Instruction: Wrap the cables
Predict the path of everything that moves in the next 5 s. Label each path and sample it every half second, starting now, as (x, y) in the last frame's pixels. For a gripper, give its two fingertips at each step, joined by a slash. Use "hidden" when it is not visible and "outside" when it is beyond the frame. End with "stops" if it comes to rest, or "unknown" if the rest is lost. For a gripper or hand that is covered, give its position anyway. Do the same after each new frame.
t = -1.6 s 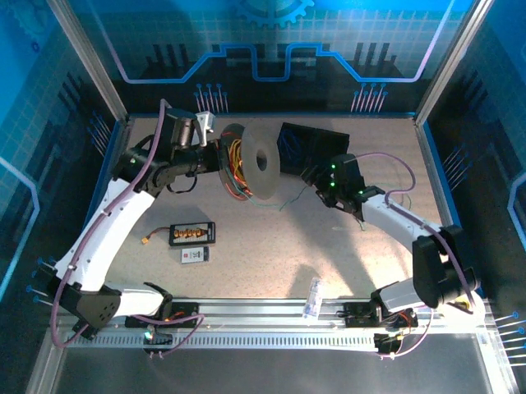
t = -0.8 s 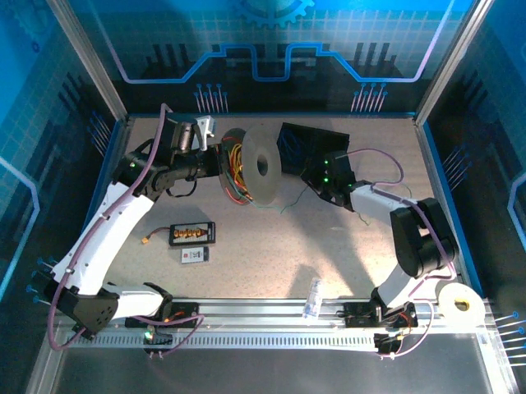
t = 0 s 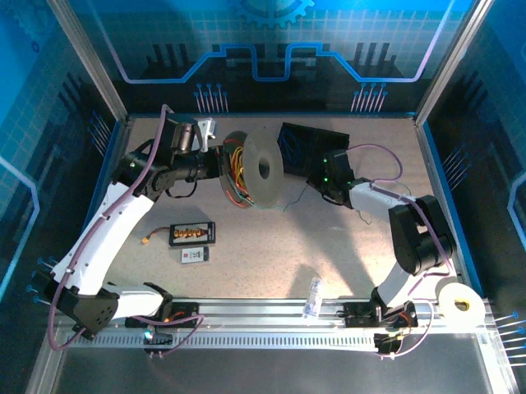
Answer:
grey cable spool: (252, 168) (263, 181) (274, 194) (275, 194) (266, 189) (247, 177) (234, 165) (232, 160) (236, 166) (251, 177) (257, 180)
green cable: (304, 190) (317, 170) (329, 149) (313, 121) (270, 110) (241, 124) (235, 140) (232, 131) (237, 128) (255, 135) (264, 139)
robot's left gripper: (229, 162)/(230, 162) (231, 167)/(232, 167) (256, 184)/(257, 185) (260, 185)/(261, 185) (252, 178)/(253, 178) (231, 168)/(232, 168) (216, 156)/(217, 156) (213, 150)/(214, 149) (224, 158)/(225, 158) (238, 167)/(239, 167) (244, 170)/(245, 171)
robot's right gripper: (314, 178)/(314, 179) (335, 160)/(335, 160) (350, 126)/(350, 126) (325, 97)/(325, 97) (281, 121)/(281, 121) (254, 182)/(254, 182) (252, 205)/(253, 205) (243, 209)/(256, 202) (304, 178)/(316, 177) (314, 150)/(321, 163) (301, 139)/(311, 144)

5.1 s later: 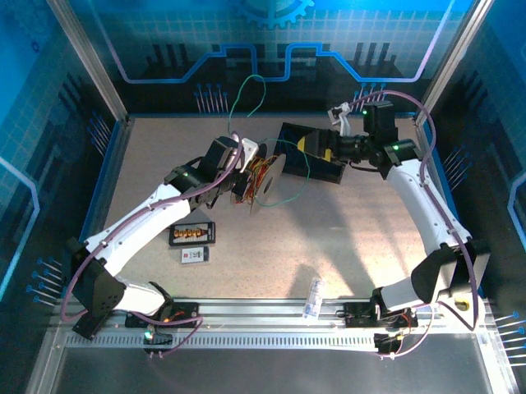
grey cable spool: (258, 181) (256, 178) (248, 171) (223, 149) (226, 141) (237, 148) (257, 165) (278, 178) (283, 190) (281, 190) (273, 184)
green cable: (265, 140) (265, 140) (260, 144) (248, 163) (251, 165) (264, 156) (279, 139) (292, 131) (268, 123) (236, 158) (279, 176)
robot's left gripper: (244, 170)/(245, 171) (247, 170)/(248, 171) (238, 164)/(239, 164) (200, 146)/(201, 146) (205, 141)/(205, 140) (212, 147)/(213, 146) (232, 163)/(233, 163) (254, 176)/(254, 176) (264, 183)/(265, 183) (263, 182)/(264, 182) (256, 178)/(257, 179)
robot's right gripper: (299, 146)/(311, 151) (298, 158)/(306, 162) (300, 165)/(300, 165) (290, 194)/(291, 194) (295, 198)/(295, 199) (311, 181)/(312, 182) (321, 162)/(321, 163) (329, 143)/(329, 143) (310, 126)/(310, 126) (272, 139)/(273, 140) (289, 128)/(299, 129)

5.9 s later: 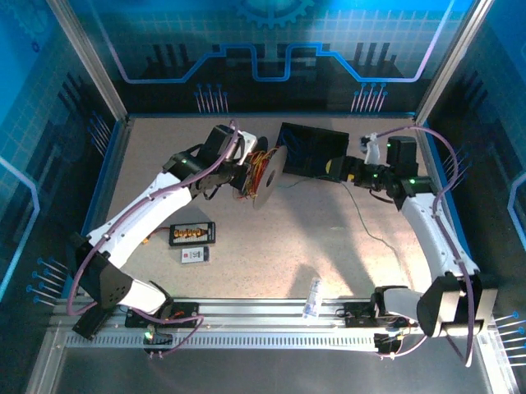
grey cable spool: (260, 174) (263, 176) (264, 178) (265, 179) (271, 186) (278, 191) (269, 176) (256, 158) (243, 140) (234, 126) (237, 119)
green cable: (356, 209) (349, 206) (348, 204) (346, 205) (354, 201) (342, 161) (322, 174) (302, 202) (281, 230) (293, 234) (302, 218)
robot's left gripper: (244, 168)/(245, 169) (246, 170)/(247, 170) (247, 171)/(248, 172) (248, 172)/(249, 173) (254, 179)/(254, 180) (261, 185)/(262, 186) (263, 187)/(264, 188) (247, 163)/(248, 163) (224, 141)/(225, 141) (214, 125)/(214, 124) (217, 125)/(218, 124)
robot's right gripper: (328, 167)/(342, 171) (322, 188)/(340, 185) (333, 192)/(353, 188) (333, 201)/(343, 200) (345, 180)/(345, 180) (356, 121)/(356, 121) (320, 110)/(320, 110) (268, 134)/(268, 133) (244, 191)/(245, 191) (267, 198)/(267, 197) (284, 178)/(284, 178)

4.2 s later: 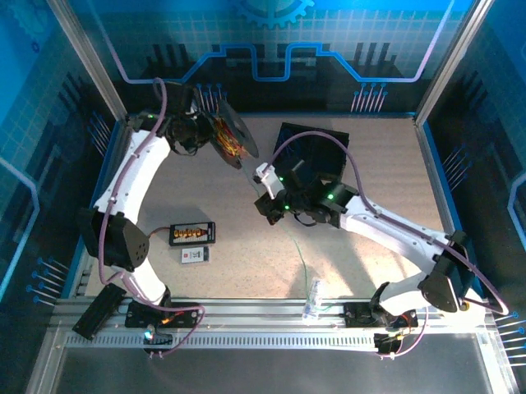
grey cable spool: (233, 134) (235, 121) (238, 117) (240, 120) (243, 122) (245, 124) (238, 104) (231, 84) (228, 77) (228, 78) (230, 83)
green cable: (289, 240) (296, 230) (306, 209) (308, 205) (305, 211) (302, 217) (281, 205) (259, 193) (251, 188) (251, 188) (264, 174)
robot's left gripper: (211, 135)/(212, 134) (213, 125)/(214, 124) (215, 122)/(216, 122) (221, 130)/(221, 130) (224, 129)/(224, 128) (224, 131)/(224, 130) (215, 124)/(215, 124) (204, 95)/(205, 95) stops
robot's right gripper: (258, 204)/(258, 204) (270, 193)/(270, 193) (281, 173)/(282, 173) (285, 159)/(286, 159) (289, 163)/(294, 159) (274, 170)/(293, 153) (278, 158)/(299, 149) (297, 185)/(304, 188) (275, 218)/(286, 212) (260, 220)/(268, 213) (265, 212)/(265, 212)

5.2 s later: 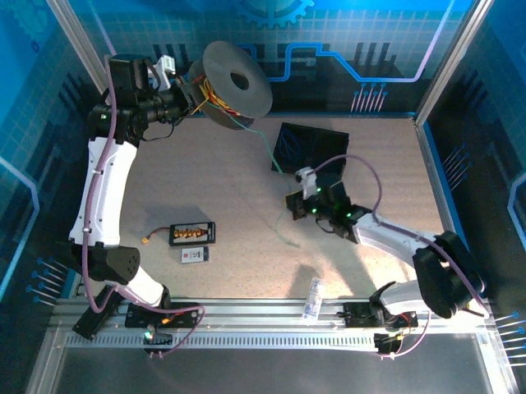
grey cable spool: (230, 85) (256, 118) (268, 158) (265, 177) (258, 169) (249, 163) (240, 161) (236, 158) (237, 157) (238, 153) (240, 137)
green cable: (270, 168) (311, 159) (317, 154) (306, 153) (279, 173) (264, 192) (251, 204) (243, 207) (245, 206) (248, 202) (245, 170)
robot's left gripper: (205, 96)/(206, 96) (227, 123)/(228, 123) (249, 163)/(250, 163) (247, 170)/(248, 171) (238, 158)/(240, 159) (234, 154)/(235, 155) (223, 158)/(224, 158) (219, 156)/(220, 156) (221, 155)/(222, 154) (222, 156)/(223, 155) (219, 140)/(221, 140)
robot's right gripper: (285, 198)/(286, 198) (326, 158)/(326, 157) (337, 135)/(338, 135) (309, 124)/(309, 124) (268, 158)/(268, 158) (243, 178)/(243, 178) (243, 191)/(243, 191) (240, 193)/(241, 193) (241, 190)/(242, 190) (243, 191)/(244, 191) (246, 201)/(259, 194)

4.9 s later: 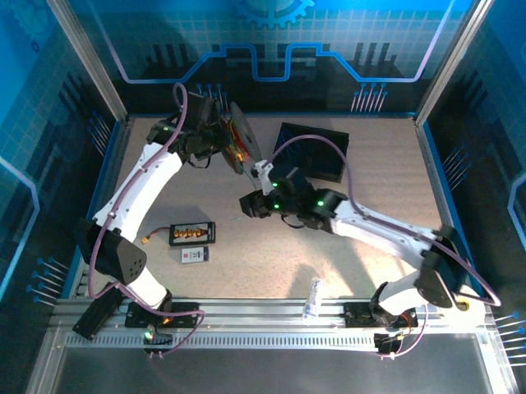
grey cable spool: (240, 138) (240, 134) (245, 141) (252, 145) (253, 143) (254, 144) (252, 147) (250, 149) (257, 152) (266, 154) (270, 153)
green cable: (248, 185) (230, 111) (234, 127) (249, 143) (245, 145) (246, 154) (254, 163) (261, 172) (270, 174) (276, 172) (279, 171)
robot's left gripper: (220, 142)/(221, 141) (218, 139)/(219, 138) (224, 147)/(225, 147) (234, 149)/(235, 149) (236, 148)/(237, 148) (236, 147)/(237, 147) (224, 136)/(225, 135) (226, 148)/(227, 147) (233, 154)/(233, 153) (240, 156)/(241, 156) (243, 156)/(244, 155)
robot's right gripper: (242, 201)/(254, 196) (262, 206)/(280, 205) (280, 173)/(284, 181) (275, 147)/(268, 163) (257, 138)/(252, 155) (244, 149)/(244, 149) (247, 205)/(247, 204) (285, 202)/(285, 201) (299, 186)/(300, 185) (306, 175)/(306, 175) (309, 170)/(310, 170)

